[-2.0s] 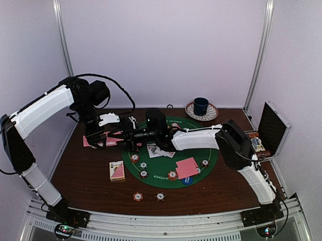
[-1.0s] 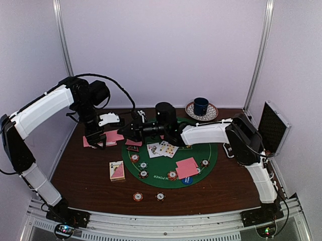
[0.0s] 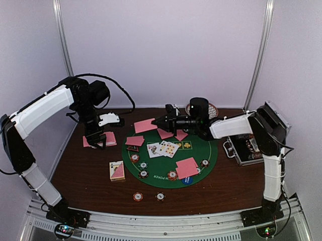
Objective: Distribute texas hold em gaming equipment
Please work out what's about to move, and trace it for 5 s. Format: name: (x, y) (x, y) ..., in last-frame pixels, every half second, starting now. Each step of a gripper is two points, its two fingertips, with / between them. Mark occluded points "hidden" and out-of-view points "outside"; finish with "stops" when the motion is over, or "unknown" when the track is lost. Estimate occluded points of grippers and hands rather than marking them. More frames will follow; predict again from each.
pink-backed playing card: (145, 126) (183, 134) (186, 145) (187, 147) (186, 147) (185, 147) (185, 147) (185, 147) hidden hidden hidden
robot's right gripper: (153, 123)/(153, 123) (188, 132)/(188, 132) (191, 142)/(191, 142) (193, 144)/(194, 145) (190, 142)/(194, 145) (188, 129)/(199, 135) (141, 132)/(150, 142) (120, 133)/(127, 145) (109, 132)/(114, 145) (99, 133)/(104, 146) (103, 135)/(108, 145)

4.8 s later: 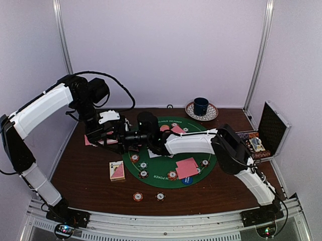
deck of pink-backed cards: (102, 138) (103, 138) (103, 138) (103, 139) (103, 139) (103, 139) (103, 139) (99, 143) (98, 145) stops
pink-backed playing card: (107, 137) (108, 136) (108, 136) (108, 137) (110, 136) (114, 135) (111, 136) hidden hidden hidden hidden
robot's left gripper: (103, 136)/(105, 147) (103, 136)/(105, 147) (103, 135)/(105, 146) (103, 136)/(105, 147) (103, 136)/(105, 147) (103, 136)/(105, 147) (103, 136)/(105, 147) (100, 141)/(102, 152) (98, 144)/(100, 155) stops
robot's right gripper: (101, 135)/(105, 146) (107, 134)/(110, 143) (100, 133)/(104, 144) (102, 136)/(106, 146) (108, 135)/(111, 143) (112, 133)/(115, 142) (108, 134)/(111, 142) (115, 137)/(117, 141) (122, 143)/(122, 144) (147, 146)/(147, 146) (171, 154)/(175, 155)

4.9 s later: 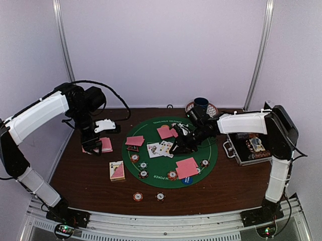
deck of pink-backed cards: (97, 146) (98, 145) (97, 145) (89, 151) (88, 168) (93, 168) (96, 169) stops
robot's left gripper: (98, 143)/(100, 155) (98, 143)/(100, 154) (98, 143)/(100, 154) (88, 151)/(92, 161) (88, 164)/(91, 174) (95, 166)/(97, 176) (98, 163)/(101, 178) (97, 143)/(103, 158) (83, 132)/(96, 140) (86, 136)/(100, 141) (81, 143)/(96, 147)
robot's right gripper: (170, 153)/(173, 154) (169, 152)/(183, 153) (180, 151)/(193, 152) (192, 133)/(209, 132) (201, 136)/(218, 137) (202, 137)/(219, 139) (202, 136)/(219, 138) (204, 134)/(221, 136) (234, 127)/(253, 130) (252, 138)/(270, 141) (242, 134)/(259, 135)

